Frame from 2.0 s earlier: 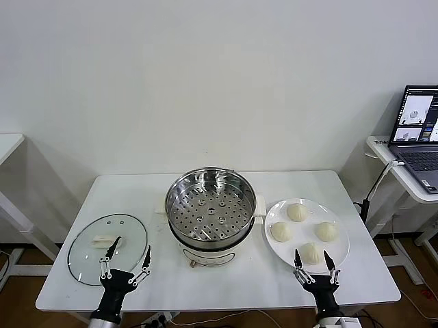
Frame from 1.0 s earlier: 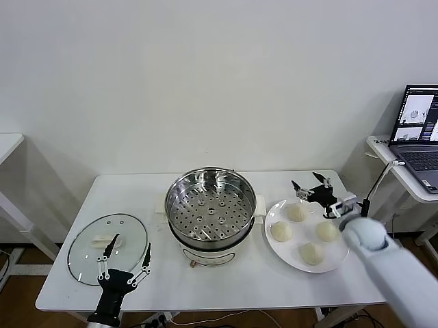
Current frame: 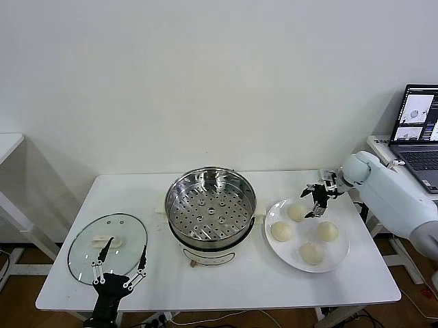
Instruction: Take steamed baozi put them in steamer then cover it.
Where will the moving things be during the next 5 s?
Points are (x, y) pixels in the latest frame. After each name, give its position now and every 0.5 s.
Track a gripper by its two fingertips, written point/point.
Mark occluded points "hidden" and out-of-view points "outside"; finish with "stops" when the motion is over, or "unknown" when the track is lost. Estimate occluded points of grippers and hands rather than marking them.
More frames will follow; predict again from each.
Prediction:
white baozi: (297, 213) (297, 213) (296, 211) (269, 200) (242, 190) (218, 184) (211, 193) stops
robot's left gripper: (111, 240)/(145, 248) (111, 241)/(145, 248) (110, 240)/(144, 247) (111, 238)/(146, 246) (111, 236)/(146, 244) (108, 235)/(144, 242) (105, 234)/(141, 241) stops
robot's right gripper: (304, 199)/(308, 220) (298, 203)/(303, 222) (297, 200)/(303, 216) (259, 160)/(273, 173) (222, 171)/(242, 177) (211, 186)/(230, 189) (204, 193)/(228, 195) (218, 173)/(242, 183) (270, 178)/(283, 198) (285, 207)/(293, 228) (284, 220)/(291, 241)

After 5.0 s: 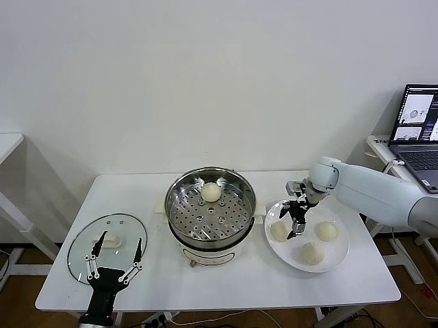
white baozi: (281, 232) (279, 217) (277, 201) (252, 190) (211, 195) (196, 206) (188, 212) stops
robot's left gripper: (104, 233)/(140, 240) (104, 233)/(140, 240) (107, 231)/(143, 238) (110, 228)/(147, 236) (108, 228)/(145, 235) (107, 228)/(144, 235) (106, 228)/(143, 235) (107, 227)/(144, 234) (110, 227)/(147, 234) (108, 231)/(145, 237) (106, 231)/(143, 238)
robot's right gripper: (284, 220)/(291, 241) (283, 224)/(288, 242) (282, 200)/(289, 217) (247, 176)/(258, 193) (211, 190)/(220, 207) (194, 200)/(202, 216) (188, 201)/(200, 221) (210, 185)/(224, 206) (288, 193)/(303, 215) (312, 230)/(325, 253) (311, 241)/(322, 265)

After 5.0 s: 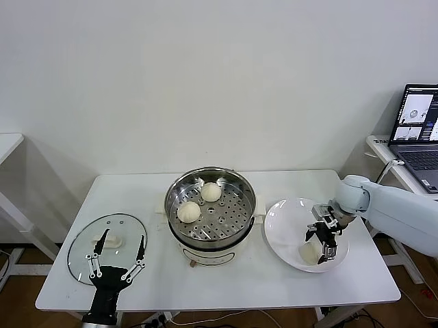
white baozi: (311, 254) (309, 245) (286, 207) (236, 188) (217, 218) (217, 227) stops
robot's right gripper: (311, 241)/(322, 265) (311, 240)/(321, 259) (278, 185)/(293, 201) (223, 188)/(246, 194) (210, 221)/(232, 218) (209, 232)/(233, 226) (206, 224)/(234, 220) (255, 173)/(279, 189) (319, 193)/(331, 215) (332, 218)/(339, 240) (329, 221)/(335, 243)

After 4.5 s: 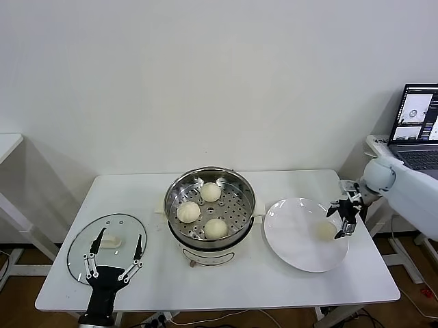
white baozi: (326, 232) (325, 227) (324, 222) (288, 193) (249, 182) (233, 194) (232, 204) stops
robot's left gripper: (102, 231)/(140, 237) (100, 229)/(138, 235) (100, 229)/(138, 235) (104, 228)/(142, 235) (106, 227)/(143, 234) (103, 227)/(141, 234) (102, 226)/(140, 233) (100, 226)/(139, 232) (99, 225)/(138, 231) (84, 214)/(123, 220) (84, 204)/(117, 213)
robot's right gripper: (332, 218)/(339, 240) (329, 221)/(335, 243) (326, 218)/(332, 236) (289, 178)/(298, 196) (246, 174)/(257, 191) (233, 188)/(243, 205) (233, 196)/(243, 213) (232, 197)/(243, 216) (223, 186)/(235, 207) (216, 116)/(211, 143) (279, 109)/(255, 124)

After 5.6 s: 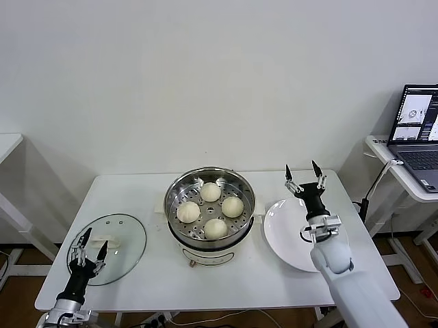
glass lid with white handle: (107, 249) (107, 249) (107, 249) (107, 249) (107, 249) (107, 230) (106, 208) (111, 190) (151, 194) (192, 197) (212, 199)
robot's left gripper: (91, 228)/(108, 241) (95, 235)/(106, 249) (96, 229)/(105, 242) (99, 223)/(106, 237) (100, 225)/(105, 235) (103, 230)/(104, 232) (83, 212)/(84, 214) (98, 166)/(100, 168) (167, 163)/(169, 166) (200, 170)/(201, 172) (208, 174)/(208, 176)
robot's right gripper: (316, 163)/(290, 167) (321, 184)/(295, 185) (321, 191)/(294, 192) (320, 192)/(294, 193) (321, 191)/(294, 192) (321, 189)/(294, 191) (321, 190)/(295, 191) (325, 192)/(298, 194) (328, 196)/(301, 198) (326, 198)/(300, 199) (324, 198)/(298, 199)

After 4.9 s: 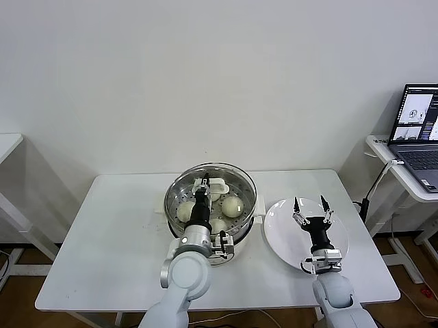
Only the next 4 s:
robot's left gripper: (207, 174)/(208, 176) (211, 176)/(211, 179) (208, 177)/(208, 180) (208, 178)/(208, 181) (207, 179)/(207, 182) (206, 175)/(208, 189) (188, 175)/(195, 195) (137, 179)/(163, 195) (108, 198)/(139, 206)
robot's right gripper: (324, 198)/(298, 200) (324, 197)/(298, 199) (324, 196)/(298, 198) (323, 196)/(297, 198) (323, 196)/(297, 198) (322, 196)/(296, 198) (322, 199)/(296, 200) (320, 208)/(295, 208) (319, 215)/(293, 215)

